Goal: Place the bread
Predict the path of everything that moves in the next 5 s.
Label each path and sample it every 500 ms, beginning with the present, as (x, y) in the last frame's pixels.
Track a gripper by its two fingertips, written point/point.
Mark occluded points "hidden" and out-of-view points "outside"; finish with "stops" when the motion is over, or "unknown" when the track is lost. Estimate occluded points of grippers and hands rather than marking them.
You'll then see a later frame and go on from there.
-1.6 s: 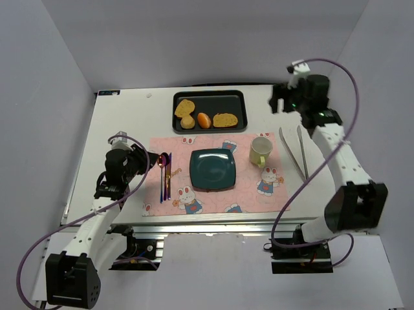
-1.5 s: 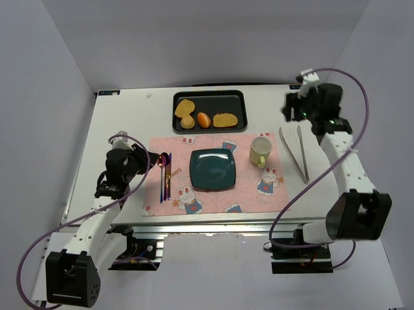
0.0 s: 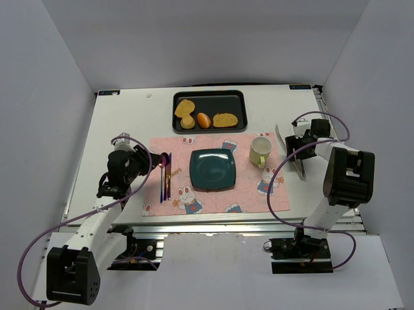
metal tongs: (294, 152) (293, 139) (261, 108) (252, 110) (248, 116) (248, 119) (245, 121) (242, 121) (240, 125) (239, 153) (238, 157)
oblong bread slice: (225, 120) (225, 120) (225, 120) (225, 120) (225, 120) (225, 120) (225, 120) (225, 120) (222, 125) (212, 153) (208, 166)
robot's right gripper: (288, 158)/(301, 155) (292, 155)/(294, 154) (262, 110)/(267, 105) (254, 115)/(258, 108) (259, 120)/(259, 112) (260, 122)/(260, 114) (260, 122)/(259, 114) (256, 124)/(254, 116) (253, 118)/(253, 116) (247, 159)/(247, 157) (248, 171)/(247, 161)

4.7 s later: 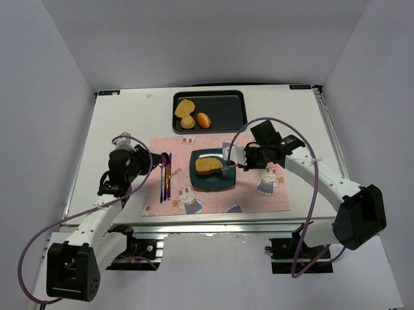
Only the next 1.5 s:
metal tongs: (238, 165) (237, 150) (253, 144) (301, 155)
robot's left gripper: (156, 158)/(161, 156) (156, 157)/(160, 155) (158, 156)/(160, 155) (166, 159)/(174, 157)
robot's right gripper: (248, 164)/(247, 162) (248, 170)/(247, 161) (284, 119)/(285, 119) (296, 162)/(302, 162)

